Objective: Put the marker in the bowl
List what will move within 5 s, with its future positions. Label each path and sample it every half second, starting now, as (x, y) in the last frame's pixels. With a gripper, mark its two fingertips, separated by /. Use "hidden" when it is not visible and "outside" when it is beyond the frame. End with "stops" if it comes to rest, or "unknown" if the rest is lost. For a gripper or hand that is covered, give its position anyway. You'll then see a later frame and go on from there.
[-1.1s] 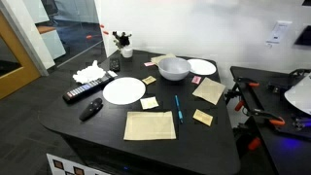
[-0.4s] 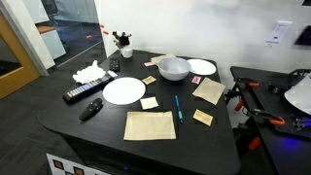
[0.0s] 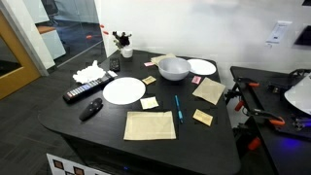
black robot gripper: outside (247, 9)/(261, 12) (219, 42)/(241, 43) (199, 58)/(223, 58) (180, 74)/(205, 73) (167, 86)/(194, 84) (168, 94)/(193, 91) (168, 96)/(192, 94) (167, 98)/(191, 97) (167, 100)/(190, 99) (170, 106)/(190, 105)

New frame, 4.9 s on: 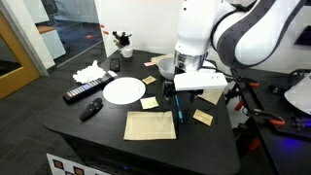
blue marker: (179, 109) (179, 109) (178, 109) (175, 100) (172, 77) (176, 67) (180, 56) (179, 57) (175, 68) (174, 71) (174, 71)
black robot gripper: (170, 104)/(191, 103) (172, 110)/(187, 109) (176, 109)/(180, 109) (173, 100)/(177, 100) (170, 77)/(174, 78) (174, 67)/(178, 68) (179, 57)/(182, 58) (177, 58)/(181, 59) (172, 58)/(181, 59) (166, 53)/(183, 56) (168, 44)/(190, 49)

